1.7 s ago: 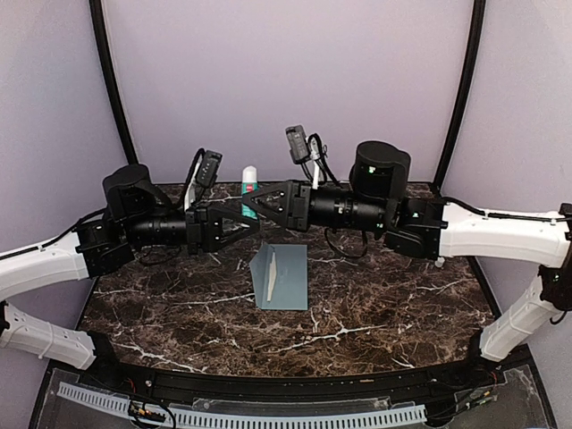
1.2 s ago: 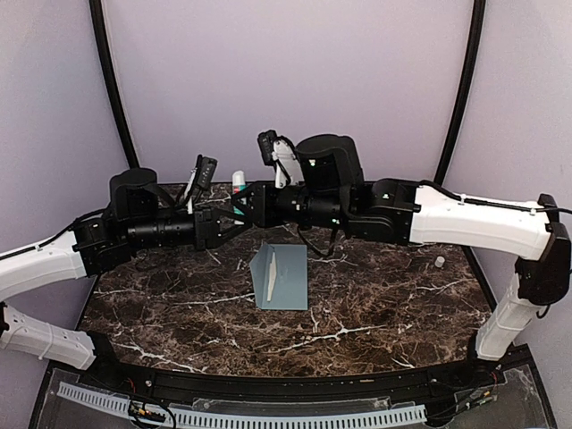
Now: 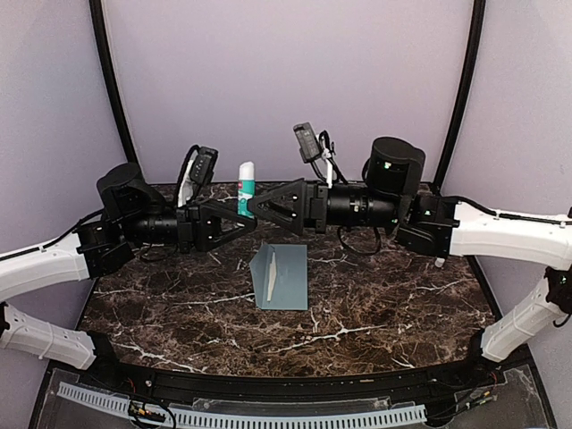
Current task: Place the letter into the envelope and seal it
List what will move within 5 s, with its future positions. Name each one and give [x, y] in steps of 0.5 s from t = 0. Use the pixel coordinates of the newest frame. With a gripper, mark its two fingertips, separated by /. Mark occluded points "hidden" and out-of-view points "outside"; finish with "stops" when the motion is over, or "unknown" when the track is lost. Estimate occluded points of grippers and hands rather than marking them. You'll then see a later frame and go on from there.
green and white glue stick: [246, 192] [248, 193] [249, 193] [245, 196] [239, 200] [259, 201] [255, 209] [251, 214] [242, 204] [234, 192] [225, 181]
robot's left gripper: [255, 221]/[254, 224] [258, 226]/[255, 229] [259, 223]/[256, 226] [247, 217]/[249, 219] [240, 223]/[245, 225] [230, 207]/[232, 212] [253, 197]/[244, 202] [257, 198]/[246, 201] [262, 202]/[253, 204] [260, 202]/[255, 203] [232, 161]/[229, 160]
robot's right gripper: [249, 204]/[258, 198] [239, 213]/[242, 209] [239, 208]/[240, 206] [229, 205]/[235, 203] [228, 210]/[236, 210] [252, 210]/[256, 209] [247, 222]/[245, 220] [243, 229]/[241, 227] [241, 232]/[239, 230] [239, 232]/[238, 230] [260, 203]/[264, 201]

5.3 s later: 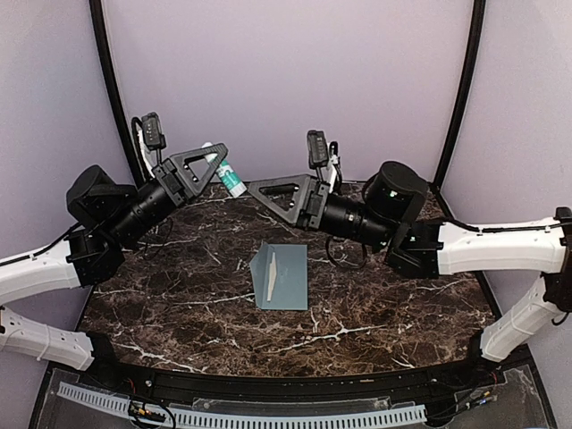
green and white glue stick: [224, 170] [229, 173] [231, 174] [237, 169] [258, 162] [266, 176] [266, 189] [264, 194] [264, 198] [263, 192] [262, 190]
robot's left gripper: [224, 150]/[225, 148] [231, 155]/[232, 153] [231, 156]/[232, 154] [230, 158]/[231, 154] [232, 182]/[237, 173] [244, 191]/[245, 180] [251, 196]/[249, 186] [255, 198]/[253, 191] [257, 198]/[256, 194] [256, 192]/[255, 188] [255, 190]/[254, 186]
robot's right gripper: [251, 186]/[256, 193] [232, 185]/[236, 197] [231, 179]/[231, 187] [233, 180]/[233, 184] [259, 167]/[260, 171] [270, 188]/[271, 190] [271, 197]/[271, 199] [270, 201]/[271, 203] [270, 206]/[271, 208] [268, 196]/[271, 201] [262, 186]/[265, 191]

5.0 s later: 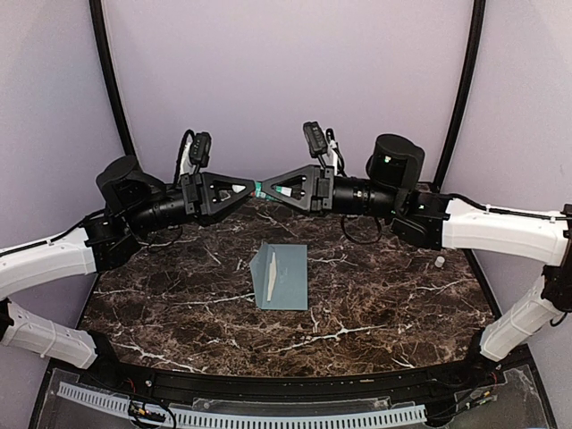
green and white glue stick: [262, 190] [261, 189] [275, 184] [293, 199] [312, 229] [309, 245] [299, 256] [295, 266] stops
robot's left gripper: [255, 190]/[254, 186] [254, 188]/[253, 185] [253, 197]/[251, 186] [226, 226]/[236, 216] [230, 262]/[247, 257] [244, 273]/[257, 269] [253, 268]/[261, 265] [258, 266]/[259, 266] stops
robot's right gripper: [262, 186]/[265, 191] [255, 188]/[257, 192] [258, 188]/[261, 190] [300, 185]/[303, 188] [312, 232]/[317, 234] [307, 248]/[313, 250] [297, 256]/[303, 257] [294, 265]/[300, 266] stops

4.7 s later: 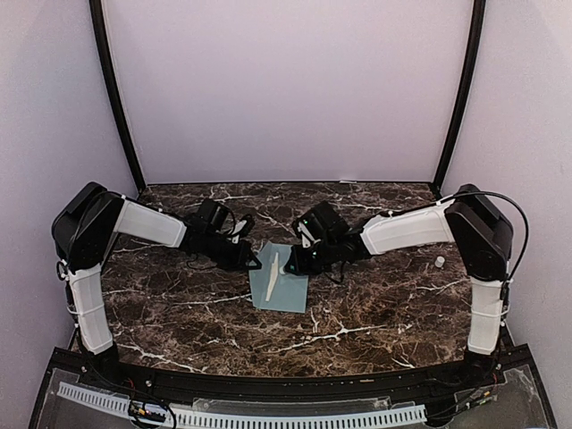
green and white glue stick: [291, 266] [292, 263] [292, 263] [292, 270] [291, 276] [291, 280] [292, 280] [293, 275] [296, 267] [295, 266] [294, 271]
robot's right gripper: [289, 267]/[295, 267] [290, 263]/[296, 263] [290, 264]/[296, 264] [288, 274]/[294, 273] [286, 282]/[293, 281] [287, 287]/[294, 286] [288, 285]/[295, 285] [292, 279]/[299, 279] [294, 269]/[301, 269] [294, 267]/[300, 267] [291, 275]/[298, 274]

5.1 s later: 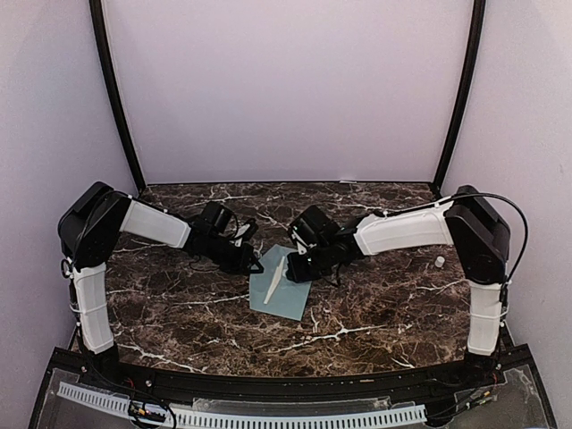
green and white glue stick: [293, 273] [289, 282] [288, 287] [288, 284] [291, 276] [293, 269] [294, 265] [292, 272] [289, 283] [288, 286] [291, 279]
robot's right gripper: [290, 277]/[296, 276] [286, 290]/[293, 289] [286, 293]/[293, 292] [288, 290]/[295, 289] [291, 283]/[298, 282] [293, 272]/[300, 271] [293, 269]/[300, 268] [289, 278]/[296, 276] [288, 291]/[295, 290] [287, 294]/[294, 292] [291, 287]/[298, 285]

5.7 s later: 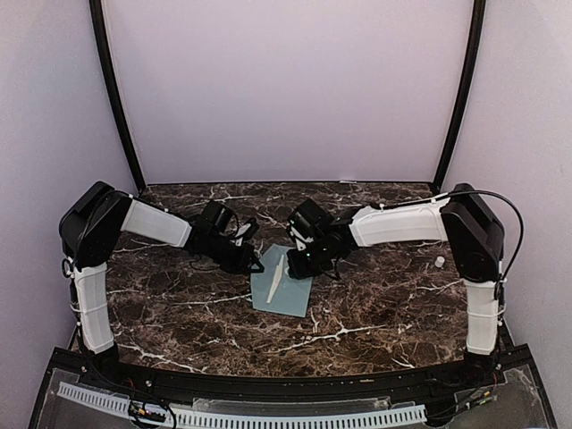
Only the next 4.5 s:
green and white glue stick: [294, 269] [293, 264] [294, 265] [290, 277] [288, 285] [288, 287] [290, 278] [292, 268] [292, 263] [293, 258]
robot's right gripper: [294, 274]/[300, 272] [293, 268]/[300, 267] [292, 270]/[299, 269] [289, 283]/[296, 281] [286, 296]/[293, 294] [287, 294]/[294, 292] [292, 284]/[298, 282] [293, 272]/[299, 271] [291, 265]/[298, 264] [291, 263]/[298, 262]

